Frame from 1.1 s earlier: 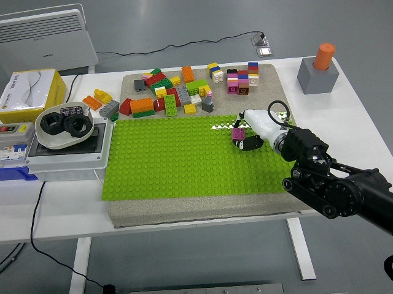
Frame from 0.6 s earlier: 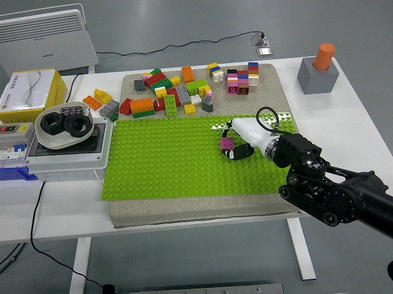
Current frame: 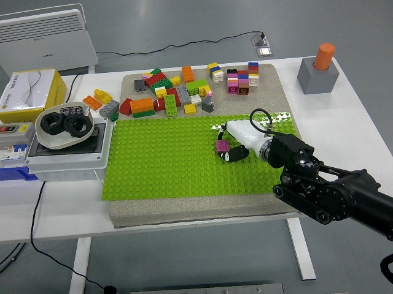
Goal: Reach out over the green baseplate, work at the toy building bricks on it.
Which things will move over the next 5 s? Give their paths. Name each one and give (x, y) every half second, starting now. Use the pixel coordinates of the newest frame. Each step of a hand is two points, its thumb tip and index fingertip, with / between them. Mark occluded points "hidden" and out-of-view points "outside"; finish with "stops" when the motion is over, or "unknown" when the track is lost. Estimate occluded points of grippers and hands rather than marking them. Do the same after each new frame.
white and black robot hand: (218, 153)/(219, 140) (218, 153)/(219, 140) (217, 154)/(219, 140) (217, 153)/(219, 139) (220, 151)/(216, 132) (223, 156)/(219, 135) (221, 161)/(218, 142) (222, 161)/(222, 143) (223, 162)/(223, 144) stops

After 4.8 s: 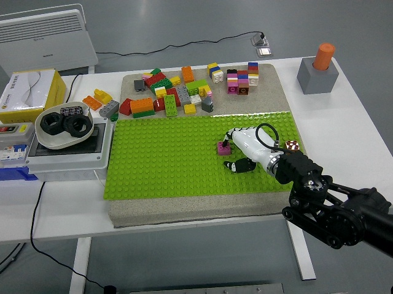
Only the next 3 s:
white and black robot hand: (223, 162)/(223, 146) (224, 159)/(225, 145) (222, 157)/(222, 140) (216, 145)/(216, 127) (236, 132)/(241, 115) (260, 159)/(265, 147) (269, 158)/(273, 148)

